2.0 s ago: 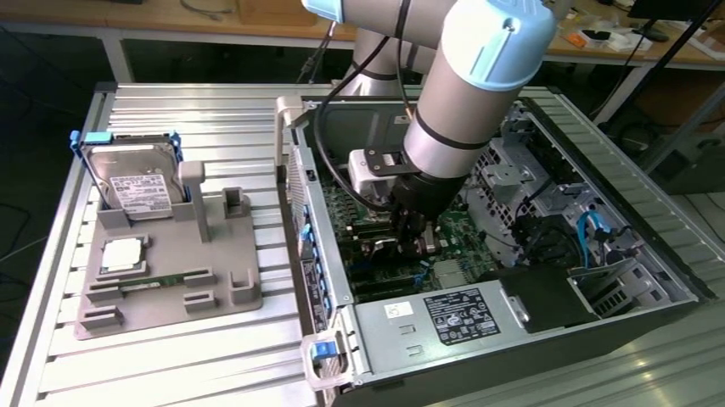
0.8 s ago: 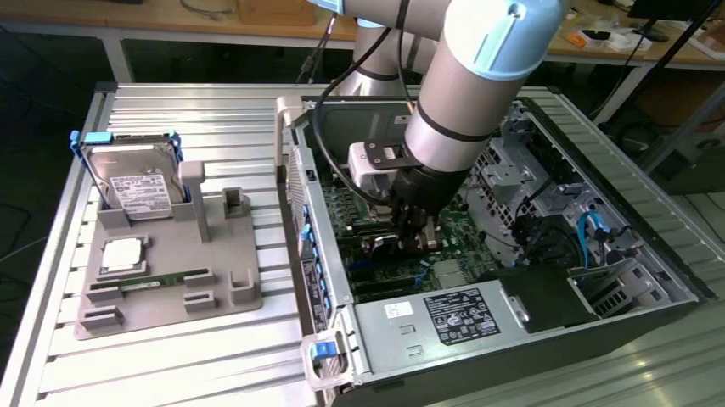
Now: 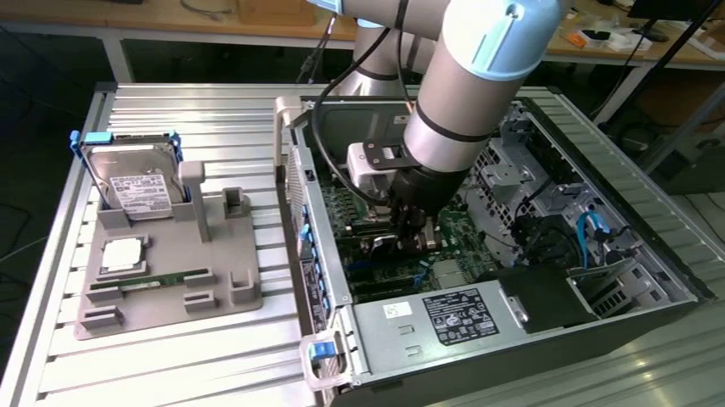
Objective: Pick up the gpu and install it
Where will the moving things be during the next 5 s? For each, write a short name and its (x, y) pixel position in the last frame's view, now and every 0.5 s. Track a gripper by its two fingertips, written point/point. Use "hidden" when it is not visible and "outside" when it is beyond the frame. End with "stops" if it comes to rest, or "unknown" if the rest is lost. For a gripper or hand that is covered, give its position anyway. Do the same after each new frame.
gripper: (391, 238)/(394, 249) (391, 239)/(394, 250) (390, 240)/(393, 251) (390, 241)/(393, 252) (390, 241)/(393, 252) (389, 237)/(395, 256) (389, 237)/(395, 256) (390, 235)/(396, 254) (392, 226)/(399, 246) (392, 221)/(399, 240) (394, 225)/(396, 231)

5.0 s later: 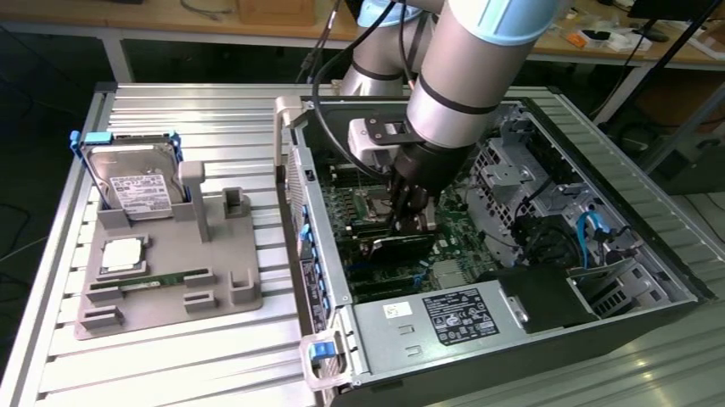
gripper: (394, 225)/(396, 231) (395, 228)/(395, 228) (395, 228)/(395, 228) (395, 228)/(395, 228) (393, 228)/(393, 228) (382, 229)/(382, 229) (372, 230)/(372, 230) (370, 225)/(370, 225) (363, 225)/(363, 225) (346, 227)/(346, 227) (337, 228)/(337, 228)

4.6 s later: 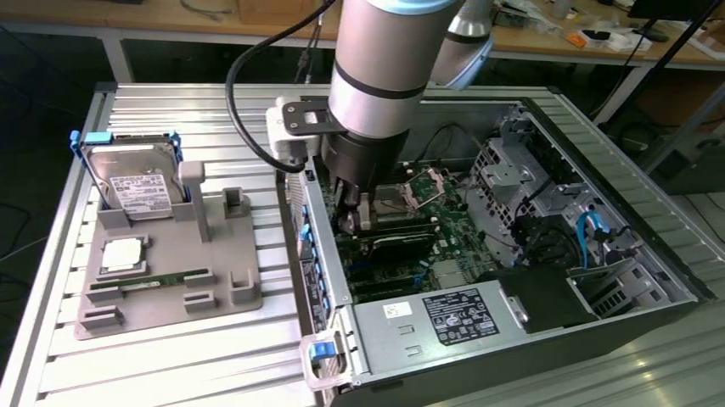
gripper: (342, 227)/(342, 227) (335, 228)/(335, 228) (333, 228)/(333, 228) (334, 224)/(334, 225) (333, 223)/(334, 224) (333, 222)/(333, 222) (328, 222)/(328, 222) stops

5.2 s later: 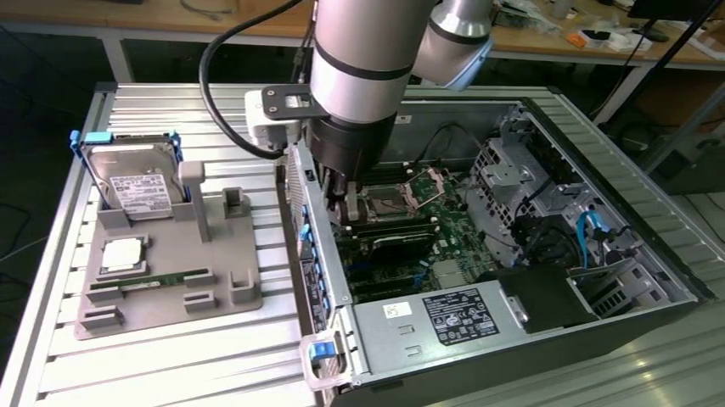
gripper: (328, 219)/(329, 219) (340, 218)/(340, 218) (345, 221)/(345, 221) (344, 227)/(344, 227) (343, 232)/(343, 232) (342, 237)/(342, 238) (342, 239)/(342, 239) (342, 240)/(342, 240) (344, 235)/(344, 235) (361, 233)/(361, 233) (364, 233)/(364, 233)

